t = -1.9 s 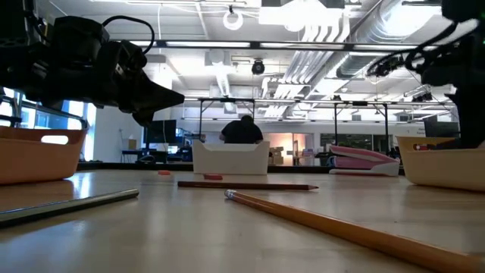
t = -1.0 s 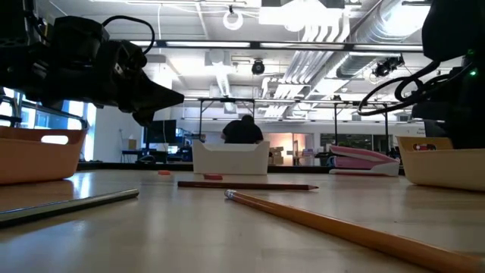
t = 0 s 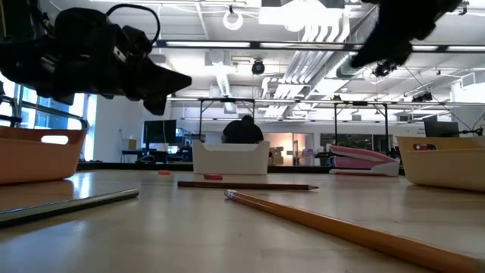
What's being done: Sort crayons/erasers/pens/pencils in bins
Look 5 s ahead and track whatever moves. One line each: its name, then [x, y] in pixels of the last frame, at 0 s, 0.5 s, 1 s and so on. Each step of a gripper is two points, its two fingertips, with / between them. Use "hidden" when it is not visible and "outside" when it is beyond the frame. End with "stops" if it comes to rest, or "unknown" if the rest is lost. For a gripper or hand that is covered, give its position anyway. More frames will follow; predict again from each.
dark red pencil: [248, 186] [248, 186] [248, 186] [248, 186] [248, 186] [244, 182] [226, 161] [208, 133] [203, 129] [199, 129] [193, 132]
robot's left gripper: [194, 84]/[194, 84] [198, 103]/[198, 103] [195, 111]/[195, 111] [202, 109]/[202, 109] [204, 113]/[204, 113] [203, 125]/[201, 123] [202, 122]/[196, 122] [195, 131]/[189, 133] [186, 139]/[182, 141] [191, 131]/[186, 132] [210, 141]/[205, 144]
robot's right gripper: [353, 66]/[353, 66] [331, 70]/[331, 70] [310, 130]/[310, 133] [308, 173]/[307, 172] [313, 195]/[312, 194] [307, 191]/[307, 191] [284, 162]/[284, 162] [264, 139]/[265, 139] [263, 137]/[263, 137] [259, 133]/[259, 134] [258, 128]/[258, 128]

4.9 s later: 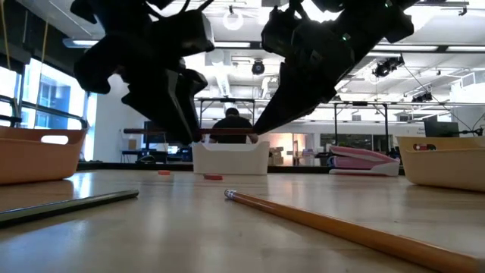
dark red pencil: [192, 131] [194, 134] [191, 137] [163, 136] [104, 90] [35, 100] [24, 107] [15, 124] hidden hidden hidden
robot's left gripper: [208, 144]/[201, 147] [208, 145]/[206, 145] [204, 149]/[204, 149] [194, 140]/[193, 140] [125, 102]/[125, 101] [46, 110]/[46, 110] [30, 119]/[30, 119] outside outside/[0, 151] [8, 156]/[8, 156] outside/[2, 152]
robot's right gripper: [259, 129]/[259, 129] [260, 130]/[260, 130] [259, 91]/[260, 94] [281, 99]/[281, 99] [285, 91]/[285, 91] stops

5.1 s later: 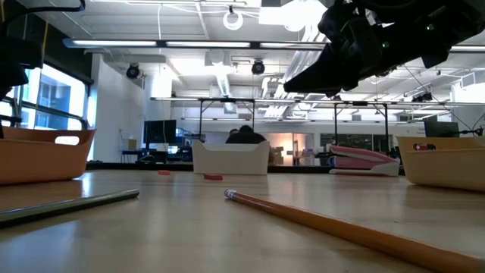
robot's left gripper: outside/[2, 152] [16, 115]/[16, 115] [111, 122]/[111, 122] [120, 131]/[120, 131] [149, 80]/[149, 80] [216, 2]/[216, 2] [243, 15]/[243, 15] [224, 28]/[224, 28] [223, 31]/[223, 31] [221, 36]/[221, 36] [195, 44]/[195, 44]
robot's right gripper: [285, 88]/[285, 88] [284, 85]/[284, 85] [284, 85]/[284, 85] [285, 88]/[285, 88] [294, 80]/[294, 80] [356, 79]/[356, 79] [460, 106]/[460, 106] outside outside outside outside

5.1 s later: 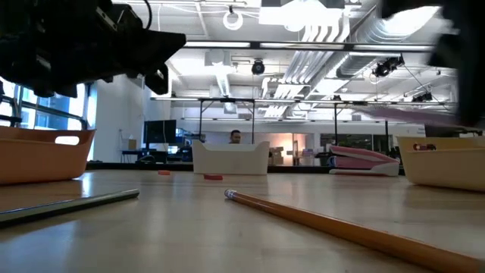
light purple pen: [432, 119] [249, 80] [230, 84] [232, 124] hidden hidden hidden hidden hidden hidden hidden
robot's left gripper: [190, 43]/[190, 43] [174, 36]/[174, 36] [170, 46]/[170, 46] [171, 55]/[171, 55] [172, 59]/[172, 59] [172, 62]/[172, 62] [173, 66]/[173, 66] [174, 73]/[174, 73] [180, 73]/[180, 73] [185, 72]/[185, 72] [225, 97]/[224, 97]
robot's right gripper: [466, 124]/[463, 125] [252, 80]/[251, 81] [227, 80]/[227, 80] [232, 122]/[232, 122] [233, 154]/[233, 154] [233, 156]/[234, 156] [239, 132]/[239, 132] [233, 127]/[233, 127] [261, 106]/[261, 106] [267, 97]/[267, 97] [282, 116]/[282, 116]

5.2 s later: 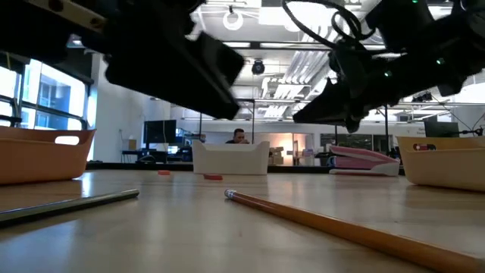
yellow pencil with eraser: [355, 234] [355, 234] [318, 223] [280, 213] [246, 169] [217, 124] [221, 149] [230, 182] [234, 180] stops
robot's left gripper: [255, 128]/[250, 127] [324, 179]/[317, 186] [294, 214]/[286, 220] [260, 222]/[258, 223] [248, 177]/[247, 177] [231, 128]/[231, 128] [215, 166]/[215, 166] [212, 152]/[211, 152] [193, 171]/[190, 173] [195, 175]/[192, 178] [188, 185]/[186, 186]
robot's right gripper: [293, 119]/[293, 119] [303, 115]/[303, 115] stops

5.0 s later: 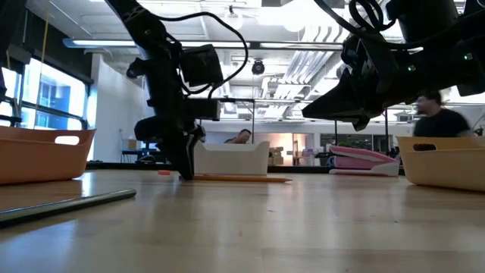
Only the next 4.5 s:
yellow pencil with eraser: [236, 179] [212, 174] [203, 176] [198, 177] [203, 178] [212, 179] [224, 180] [235, 181] [230, 175] [226, 168]
robot's left gripper: [188, 185]/[186, 186] [171, 173]/[171, 173] [156, 135]/[156, 135] [182, 162]/[182, 162] [177, 181]/[176, 183] [188, 185]/[188, 185] [203, 182]/[203, 182] [208, 180]/[208, 180] [200, 148]/[198, 148] [201, 139]/[195, 142]
robot's right gripper: [303, 113]/[303, 113] [303, 113]/[303, 113] [303, 111]/[303, 111] [303, 112]/[303, 112] [303, 112]/[303, 112] [292, 131]/[293, 134] [291, 168]/[292, 169] [283, 191]/[283, 190] [282, 190]/[282, 190] [267, 174]/[267, 174]

